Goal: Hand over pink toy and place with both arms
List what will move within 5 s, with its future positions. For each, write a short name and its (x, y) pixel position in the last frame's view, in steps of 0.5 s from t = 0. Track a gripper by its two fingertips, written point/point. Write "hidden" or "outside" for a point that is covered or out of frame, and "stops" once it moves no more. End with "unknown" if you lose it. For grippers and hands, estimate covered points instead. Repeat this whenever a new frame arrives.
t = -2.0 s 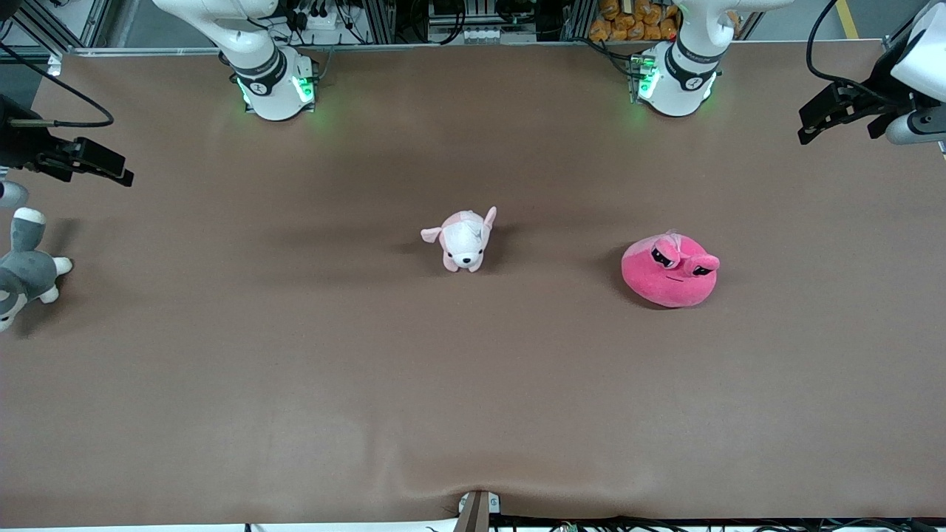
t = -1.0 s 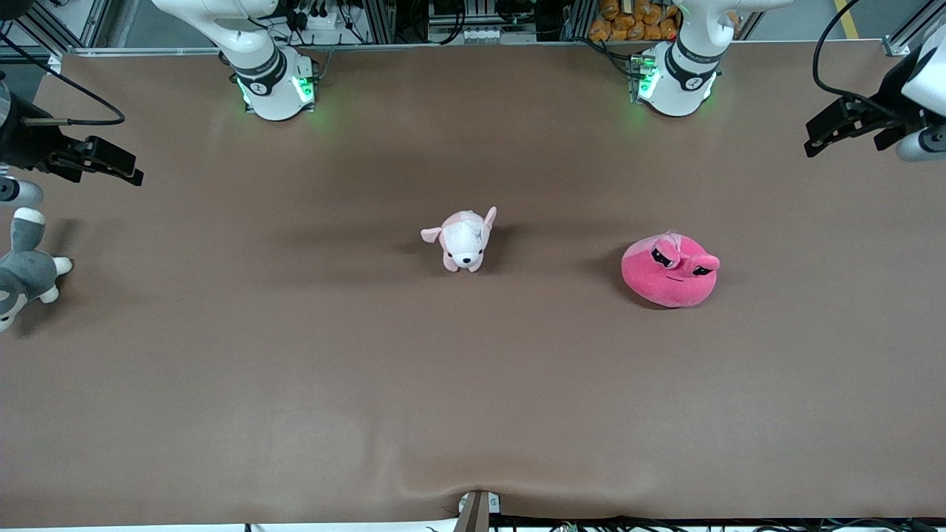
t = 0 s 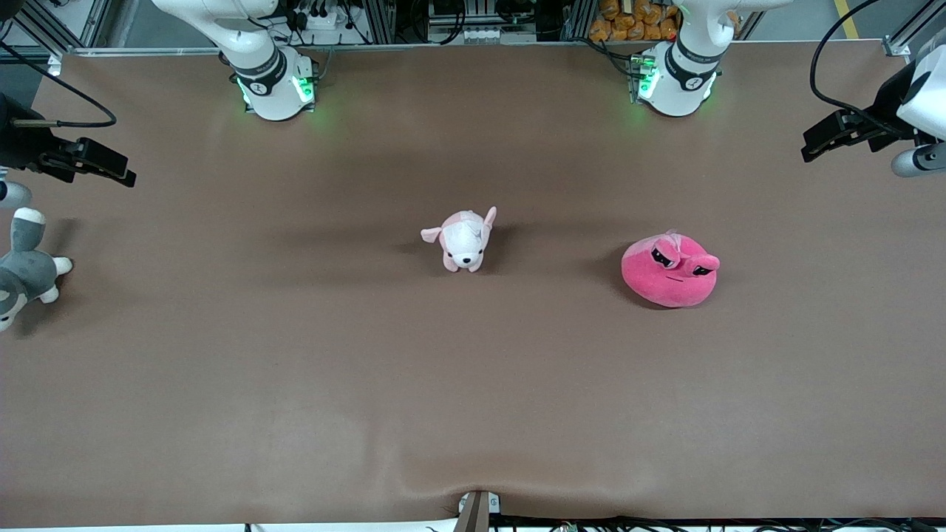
robot's left gripper: (810, 159)/(872, 148) (804, 162)/(864, 148) (795, 173)/(851, 154) (816, 183)/(860, 158) (799, 204)/(828, 168) (759, 229)/(772, 185) (727, 252)/(731, 207) (715, 261)/(717, 216) (710, 277)/(711, 234) (703, 280)/(705, 239) (694, 274)/(695, 245)
robot's right gripper: (75, 177)/(131, 181) (65, 176)/(121, 182) (67, 176)/(122, 181) (60, 175)/(115, 181) (56, 175)/(112, 181) (57, 175)/(114, 180) (53, 176)/(110, 179) (52, 176)/(110, 179) (52, 176)/(110, 179) (53, 176)/(110, 179) (62, 176)/(121, 178)

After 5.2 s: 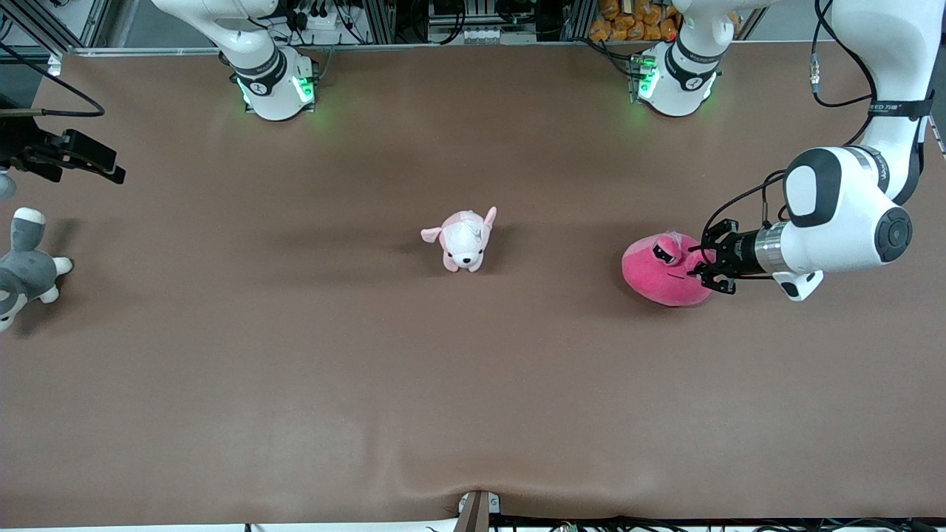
bright pink round plush toy: (670, 270) (668, 269) (670, 273) (656, 275) (604, 258) (526, 240) (448, 233) (403, 232) (400, 236) (398, 237) (384, 241)
robot's left gripper: (692, 271)/(694, 248) (690, 268)/(691, 252) (689, 266)/(690, 259) (684, 259)/(685, 253) (624, 244)/(624, 238) (535, 221)/(534, 214) (448, 211)/(447, 205) (409, 211)/(407, 205) (400, 213)/(399, 207) stops
robot's right gripper: (63, 176)/(121, 178) (63, 176)/(121, 178) (60, 176)/(119, 178) (56, 176)/(114, 178) (64, 178)/(122, 179) (126, 192)/(180, 184) (238, 194)/(279, 168) (314, 205)/(356, 167) (326, 234)/(360, 189) (353, 227)/(384, 181) (363, 220)/(379, 197)

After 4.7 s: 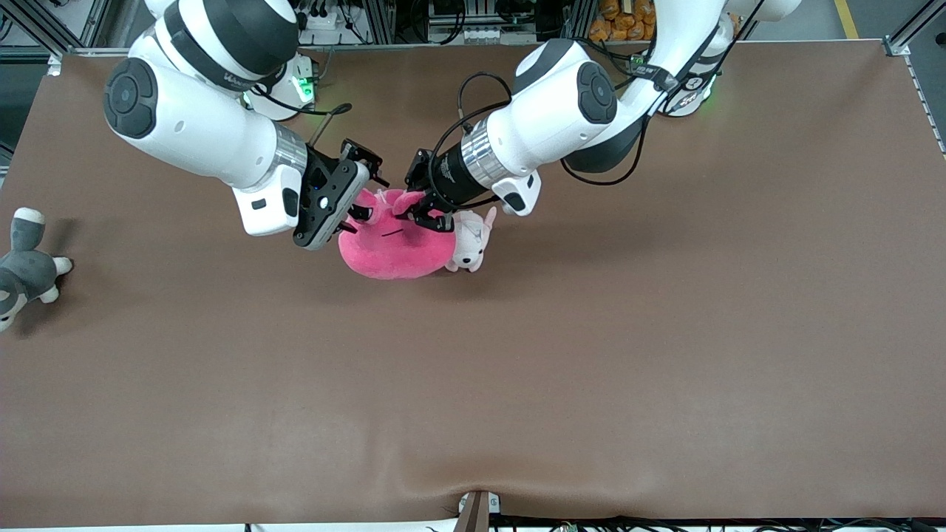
bright pink round plush toy: (396, 236) (376, 244) (328, 255) (246, 269) (222, 274) (218, 274) (216, 282) stops
robot's left gripper: (400, 213)/(399, 207) (399, 214)/(397, 203) (417, 241)/(406, 193) (503, 256)/(509, 207) (616, 238)/(643, 195) (697, 216)/(741, 185) (768, 191)/(827, 175) (797, 176)/(859, 163) (807, 190)/(869, 176) (809, 189)/(871, 178) (817, 170)/(879, 160)
robot's right gripper: (354, 226)/(384, 183) (364, 217)/(372, 206) (314, 234)/(318, 229) (212, 254)/(216, 250) (185, 265)/(187, 260) (181, 264)/(182, 260) (143, 288)/(154, 260) (102, 309)/(123, 273) (84, 297)/(119, 263) (56, 244)/(106, 219) (46, 197)/(104, 188)

